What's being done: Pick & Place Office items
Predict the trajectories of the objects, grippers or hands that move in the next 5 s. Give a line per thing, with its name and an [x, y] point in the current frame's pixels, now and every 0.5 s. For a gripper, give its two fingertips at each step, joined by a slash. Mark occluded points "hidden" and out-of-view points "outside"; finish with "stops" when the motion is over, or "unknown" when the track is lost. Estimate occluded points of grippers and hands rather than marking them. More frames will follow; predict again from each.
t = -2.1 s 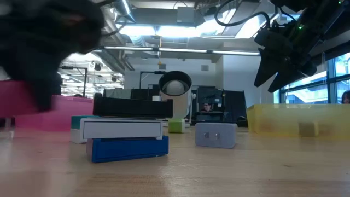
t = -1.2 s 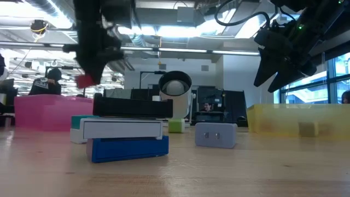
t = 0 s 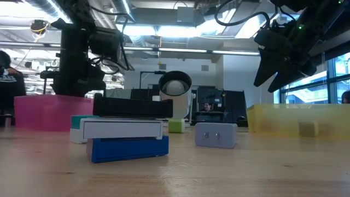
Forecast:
teal stapler: [93, 123] [93, 123] [93, 123] [93, 123] [93, 123] [93, 123] [93, 123] [92, 123] [95, 120] [106, 99] [114, 75]
robot's left gripper: [69, 113]/[73, 114] [69, 109]/[75, 112] [115, 80]/[122, 79] [164, 35]/[168, 27] [154, 70]/[152, 70] [127, 102]/[131, 99] [116, 110]/[125, 107] [110, 124]/[118, 125] [110, 125]/[114, 126] [139, 98]/[142, 98] [111, 63]/[116, 67]

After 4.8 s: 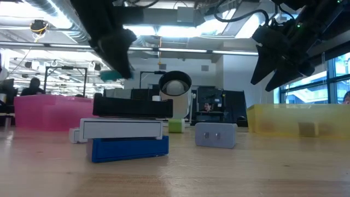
robot's left gripper: [125, 74]/[129, 77] [92, 84]/[98, 88] [96, 109]/[103, 111] [93, 111]/[102, 114] [107, 103]/[115, 105] [151, 68]/[157, 59] [157, 96]/[156, 83] [141, 106]/[145, 96] [111, 120]/[117, 119] [97, 133]/[103, 136] [97, 134]/[100, 139]

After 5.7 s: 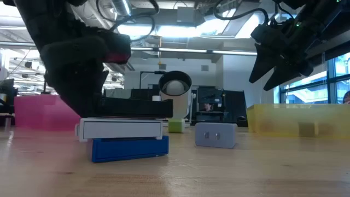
white stapler: [97, 130] [119, 63] [130, 16] [116, 29] [101, 51] hidden hidden hidden hidden hidden hidden
robot's left gripper: [105, 132]/[108, 133] [130, 71]/[134, 66] [134, 17]/[139, 9] [116, 35]/[122, 34] [102, 54]/[109, 55] [101, 79]/[107, 85] [96, 93]/[101, 99] [108, 100]/[112, 105] [107, 101]/[112, 106] [106, 99]/[111, 106] [141, 79]/[146, 79]

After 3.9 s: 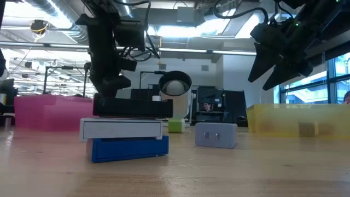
robot's left gripper: [107, 101]/[111, 106] [107, 100]/[113, 106] [125, 85]/[131, 87] [160, 76]/[158, 79] [146, 110]/[134, 124] [136, 124]/[122, 134] [140, 111]/[127, 119] [137, 119]/[124, 125] [128, 125]/[121, 131] [147, 114]/[146, 119] [182, 72]/[188, 76]
robot's right gripper: [250, 81]/[264, 89] [250, 81]/[264, 89] [250, 81]/[264, 89] [249, 81]/[263, 89] [248, 80]/[263, 89] [248, 80]/[263, 89] [247, 79]/[261, 88] [249, 80]/[263, 90] [249, 80]/[263, 90] [249, 80]/[263, 90] [244, 76]/[259, 87]

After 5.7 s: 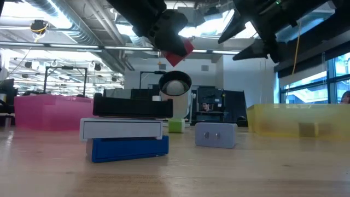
red charger: [178, 51] [179, 60] [178, 60] [178, 60] [177, 60] [193, 61] [253, 74] [273, 91] [280, 110] [284, 121] [284, 121]
robot's left gripper: [174, 46]/[184, 53] [177, 55]/[186, 62] [176, 55]/[185, 63] [174, 53]/[182, 62] [173, 52]/[182, 62] [173, 50]/[184, 61] [180, 62]/[189, 70] [182, 66]/[191, 73] [182, 67]/[191, 73] [183, 69]/[192, 75] [182, 74]/[190, 80]
robot's right gripper: [219, 43]/[233, 59] [207, 30]/[219, 53] [177, 32]/[190, 57] [168, 41]/[182, 62] [175, 52]/[181, 60] [186, 55]/[191, 62] [256, 72]/[262, 74] [273, 92]/[280, 91] [284, 103]/[292, 101] [280, 103]/[294, 99] [251, 74]/[260, 77]

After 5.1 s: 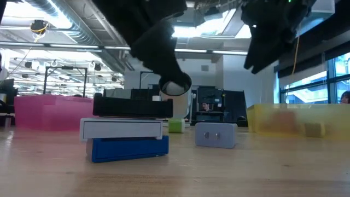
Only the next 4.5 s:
green and white charger: [176, 126] [176, 126] [176, 126] [176, 126] [187, 106] [198, 86] [199, 40] [200, 24] [208, 30] [222, 41]
robot's left gripper: [178, 79]/[185, 86] [176, 99]/[181, 108] [174, 116]/[179, 122] [176, 129]/[180, 134] [176, 129]/[179, 132] [196, 93]/[199, 94] [192, 42]/[196, 44] [198, 28]/[203, 30] [196, 30]/[202, 32] [194, 34]/[203, 34]
robot's right gripper: [247, 69]/[254, 73] [247, 62]/[253, 68] [247, 62]/[253, 68] [247, 62]/[253, 68] [246, 62]/[253, 68] [229, 46]/[239, 58] [207, 10]/[217, 36] [188, 13]/[199, 41] [191, 23]/[196, 36] [204, 38]/[209, 47]

